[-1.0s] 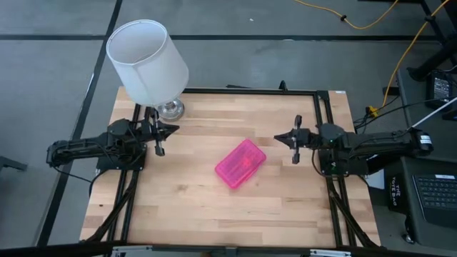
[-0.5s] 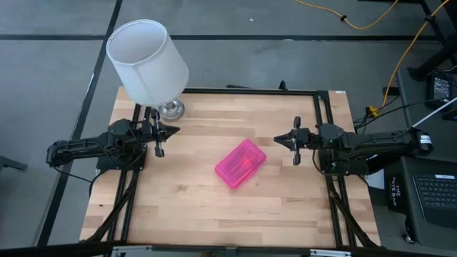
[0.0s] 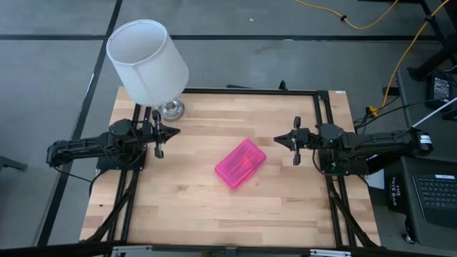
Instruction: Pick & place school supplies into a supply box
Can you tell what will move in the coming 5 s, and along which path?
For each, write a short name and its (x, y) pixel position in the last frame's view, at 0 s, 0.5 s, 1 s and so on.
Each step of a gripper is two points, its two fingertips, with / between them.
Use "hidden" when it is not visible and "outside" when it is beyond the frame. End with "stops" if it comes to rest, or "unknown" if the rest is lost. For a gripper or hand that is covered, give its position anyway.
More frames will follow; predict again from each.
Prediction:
robot's right gripper: (274, 140)/(274, 138) (274, 138)/(274, 138) (277, 138)/(277, 138) (282, 133)/(282, 132) (282, 132)/(282, 132) (282, 133)/(282, 132) (282, 132)/(282, 132) (284, 150)/(284, 149) (288, 157)/(288, 156) stops

